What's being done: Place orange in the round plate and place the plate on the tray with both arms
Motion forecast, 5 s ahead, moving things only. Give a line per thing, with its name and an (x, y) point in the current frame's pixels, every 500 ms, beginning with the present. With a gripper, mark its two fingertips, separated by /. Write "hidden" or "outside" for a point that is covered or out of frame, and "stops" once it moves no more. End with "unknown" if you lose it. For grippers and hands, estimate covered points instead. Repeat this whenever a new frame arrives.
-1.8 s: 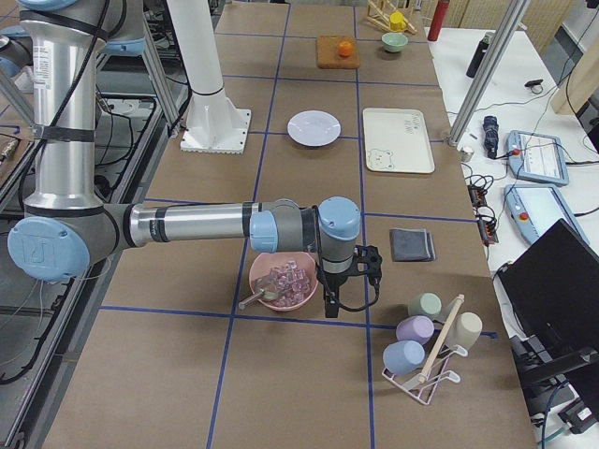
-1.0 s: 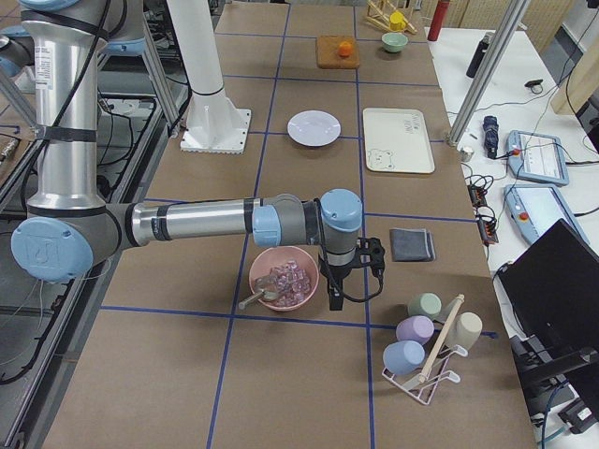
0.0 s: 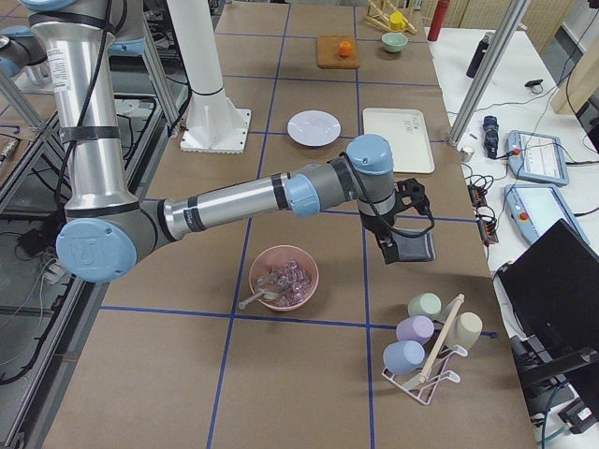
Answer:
orange: (345, 49) (345, 49) (345, 49) (345, 49) (345, 49) (345, 49) (348, 46) (350, 44) (340, 69) (329, 95) (319, 119)
robot's left gripper: outside outside (354, 16)/(351, 23) (348, 36)/(346, 45) (348, 43)/(346, 52) (346, 48)/(344, 57) (347, 50)/(345, 57) (352, 43)/(352, 51) (345, 61)/(346, 70) (327, 91)/(330, 101) (320, 117)/(323, 128)
robot's right gripper: (376, 233)/(389, 261) (375, 209)/(388, 234) (360, 170)/(363, 193) (352, 164)/(353, 187) (352, 164)/(353, 187) (352, 165)/(353, 188) (352, 165)/(353, 188) (353, 162)/(352, 185) (356, 149)/(351, 174) (355, 145)/(347, 169) (351, 148)/(344, 173)

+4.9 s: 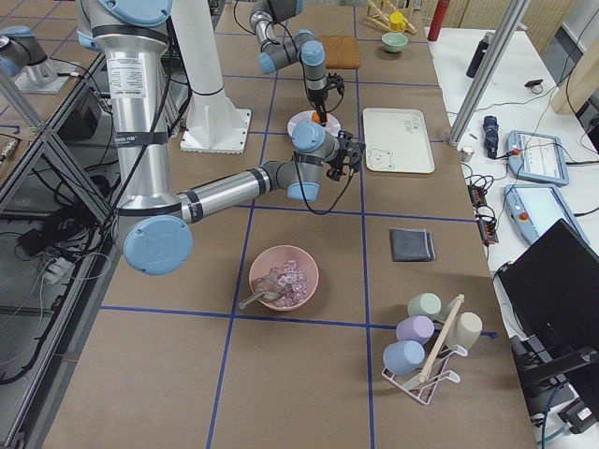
orange: (319, 118) (318, 124) (316, 130) stops
robot's left gripper: (320, 114)/(323, 125) (318, 125)/(320, 136) (316, 116)/(319, 129) (331, 73)/(331, 86) (350, 38)/(347, 50) outside/(352, 9) outside outside stops
robot's right gripper: (351, 148)/(344, 173) (350, 148)/(343, 173) (349, 147)/(341, 172) (346, 144)/(338, 168) (330, 135)/(321, 158) (313, 134)/(305, 157) (299, 136)/(290, 156) (292, 131)/(283, 150) (291, 133)/(284, 147) (294, 131)/(289, 142) (302, 131)/(297, 141)

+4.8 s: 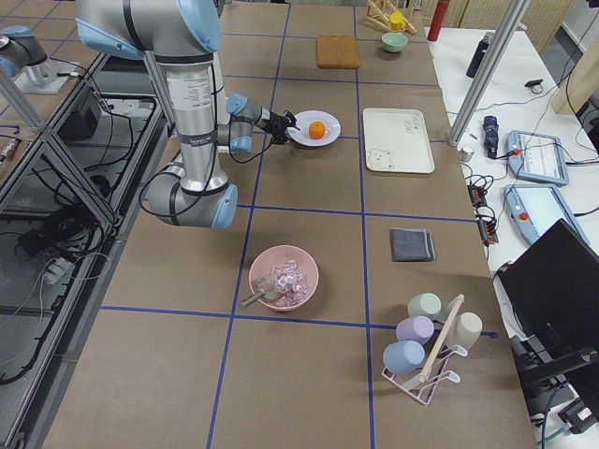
orange: (316, 130) (319, 129) (321, 128) (326, 124) (331, 119) (340, 114) (354, 109) (369, 107) (388, 118) (407, 129) (411, 133)
white round plate: (314, 128) (315, 127) (317, 126) (321, 122) (324, 117) (333, 113) (347, 108) (362, 106) (381, 117) (400, 128) (405, 132)
robot's right gripper: (299, 131)/(294, 141) (305, 132)/(301, 141) (306, 133)/(302, 141) (308, 132)/(306, 136) (311, 126)/(310, 128) (316, 113)/(316, 114) (326, 103)/(325, 105) (353, 113)/(352, 115) (385, 124)/(384, 125) (391, 131)/(390, 132) (378, 120)/(371, 130)

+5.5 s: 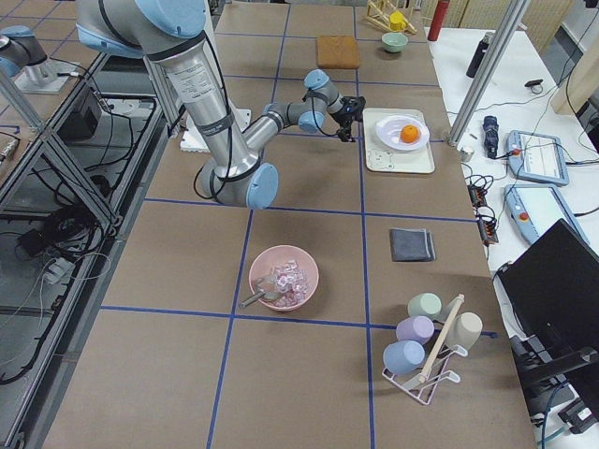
robot's left gripper: outside outside outside/(325, 1) stops
robot's right gripper: (361, 122)/(354, 141) (365, 139)/(366, 156) (381, 175)/(389, 196) (368, 228)/(381, 254) (337, 269)/(345, 300) (327, 284)/(333, 316) (329, 283)/(336, 314) (331, 278)/(338, 309) stops

